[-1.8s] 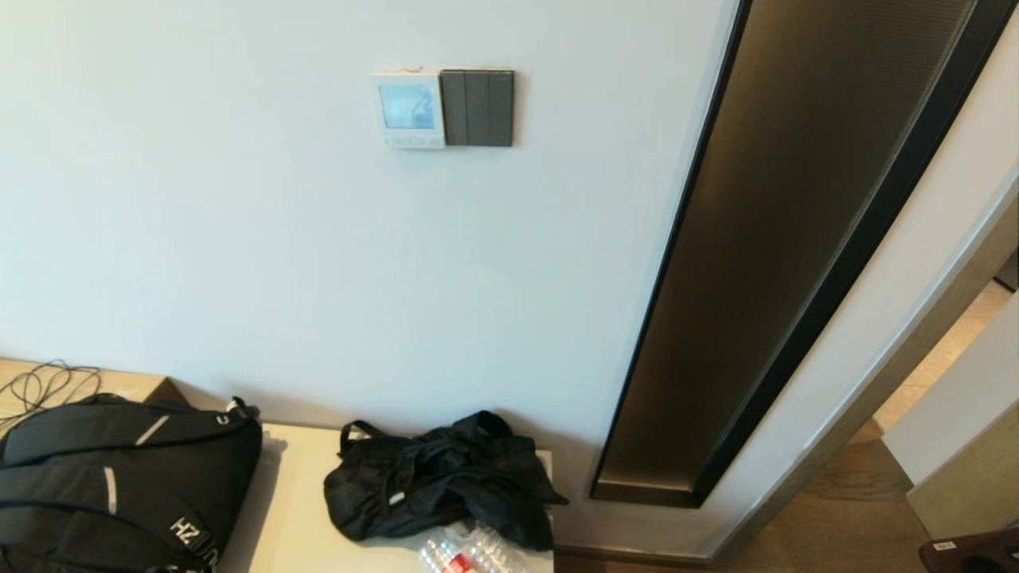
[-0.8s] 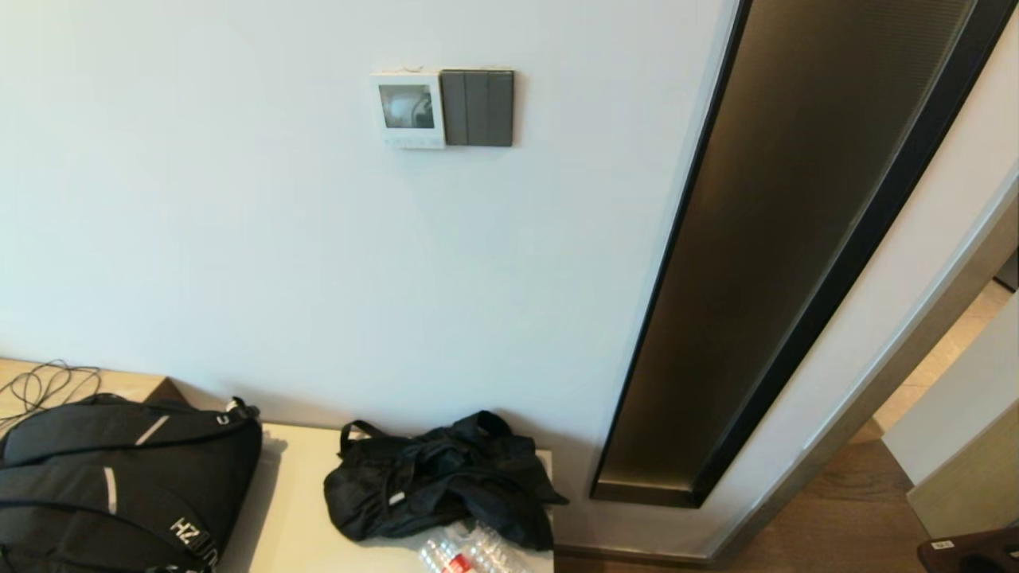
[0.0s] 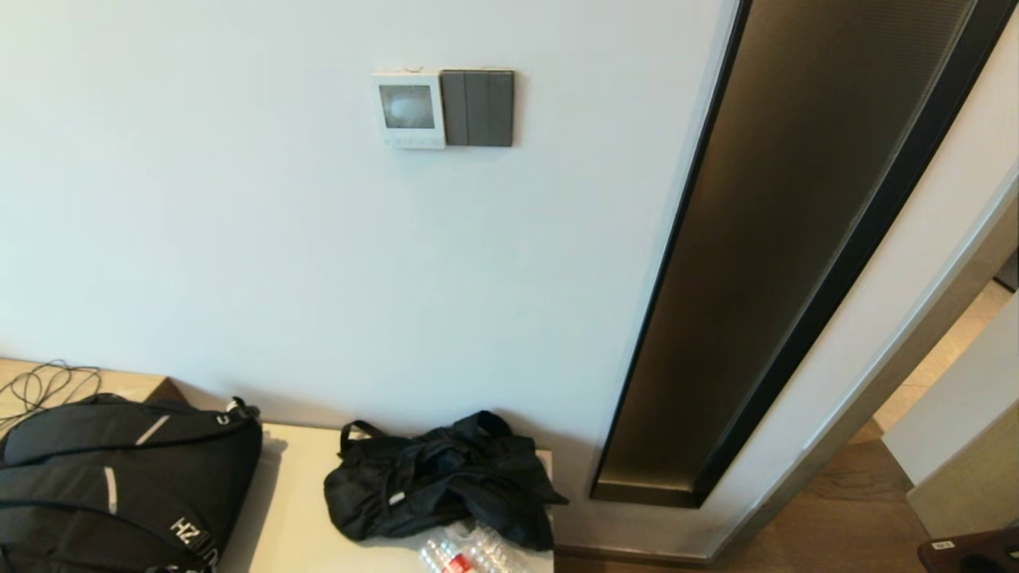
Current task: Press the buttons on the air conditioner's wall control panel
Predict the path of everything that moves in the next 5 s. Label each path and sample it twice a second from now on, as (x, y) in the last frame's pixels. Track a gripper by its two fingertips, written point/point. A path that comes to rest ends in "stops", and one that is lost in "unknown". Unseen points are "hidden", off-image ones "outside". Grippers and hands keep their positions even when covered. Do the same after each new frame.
robot's left gripper: outside outside (186, 57)/(188, 57) (348, 94)/(350, 94) (413, 118)/(415, 118) (439, 126)/(440, 126) (442, 129)/(444, 129) (442, 131)/(444, 131) (434, 129)/(435, 129) (433, 131)/(434, 131) (421, 126)/(422, 126)

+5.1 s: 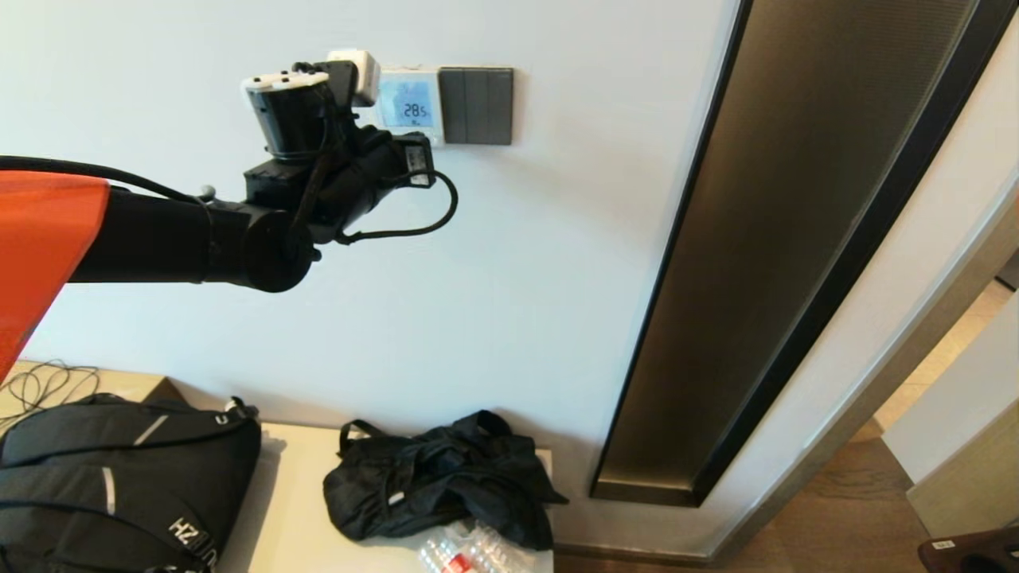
robot's left gripper: (417, 125)/(418, 125) (405, 122)/(406, 122) (411, 129)/(412, 129) (421, 135)/(422, 135) (423, 133)/(425, 133) (421, 134)/(423, 134) (419, 131)/(421, 131) (420, 133)/(422, 133) (415, 133)/(416, 133) (388, 129)/(390, 129) (274, 150)/(276, 150)

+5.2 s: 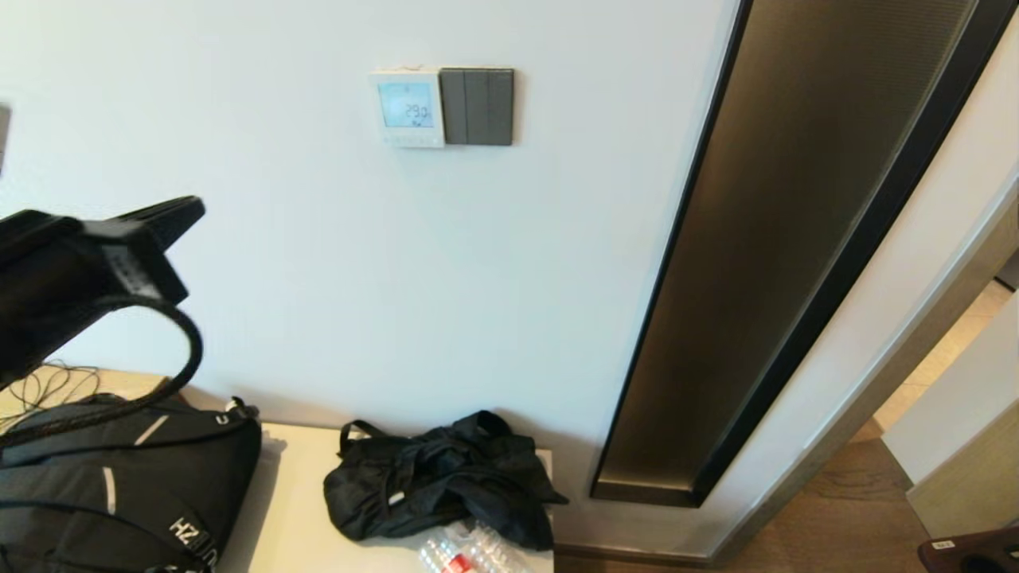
robot's left gripper: (188, 187)/(190, 187) (31, 348)/(33, 348) outside outside outside outside outside stops

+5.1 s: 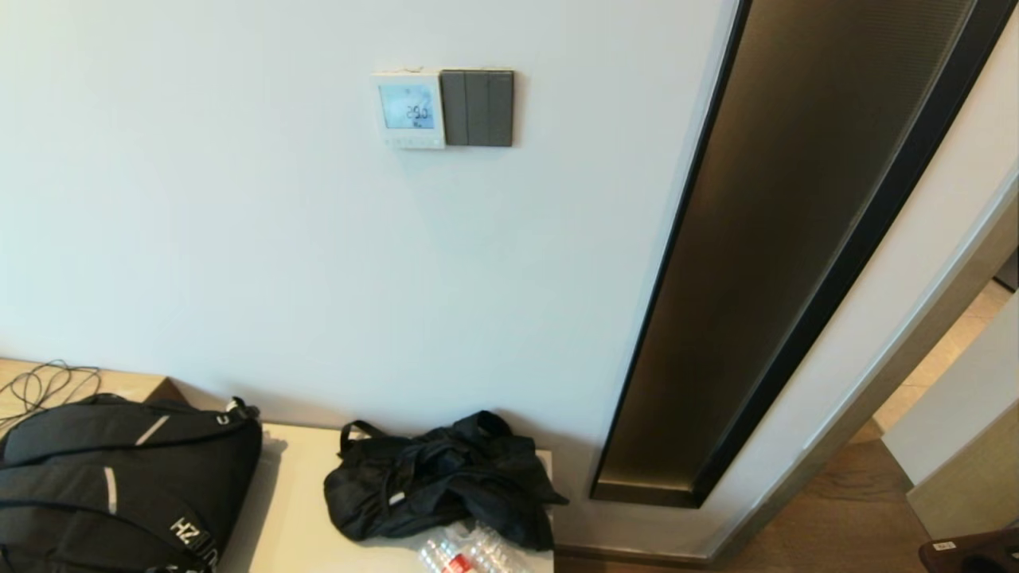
robot's left gripper: outside outside outside outside outside outside outside outside outside (145, 74)/(147, 74) (406, 104)/(408, 104)

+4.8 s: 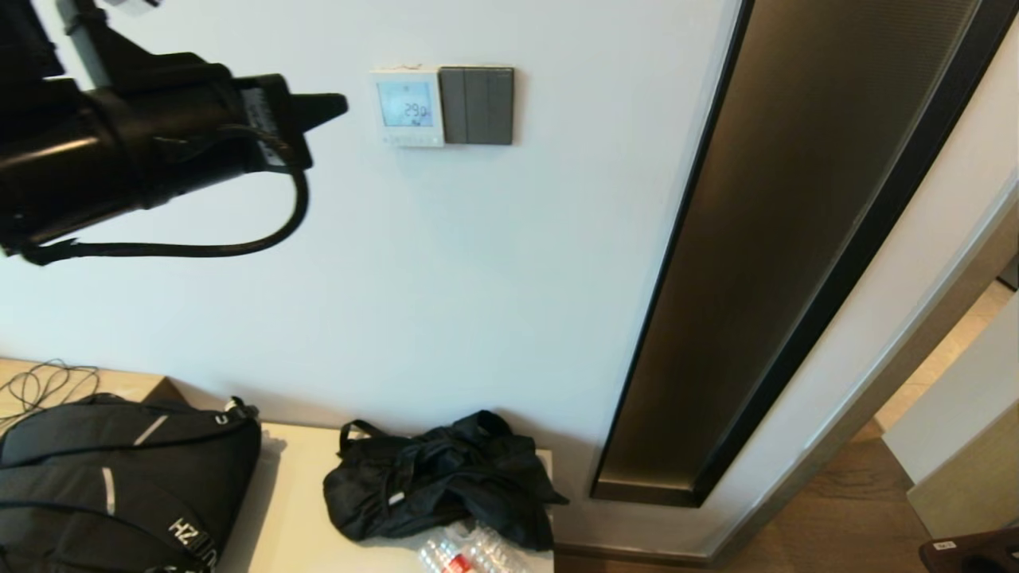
robot's left gripper: (335, 83)/(337, 83) (452, 139)/(454, 139) (449, 140)/(451, 140) (441, 138)/(442, 138) (442, 134)/(444, 134) (441, 134)/(442, 134) (443, 135)/(444, 135) (434, 135)/(435, 135) (432, 136)/(433, 136) (414, 127)/(415, 127) (305, 115)/(307, 115)

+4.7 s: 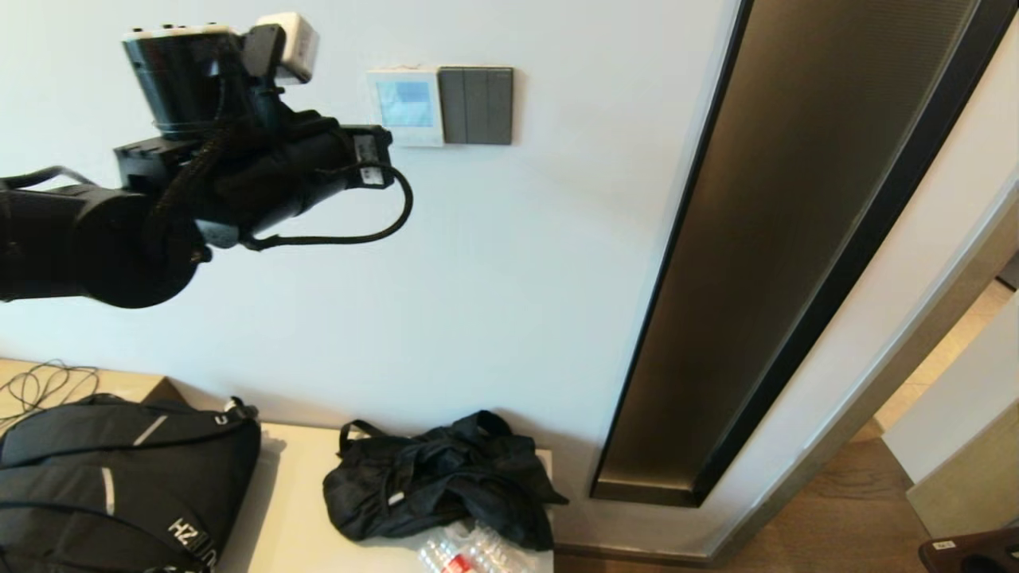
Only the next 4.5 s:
robot's left gripper: (382, 122)/(384, 122) (173, 128)/(175, 127) outside (13, 537)/(15, 536) outside outside outside stops

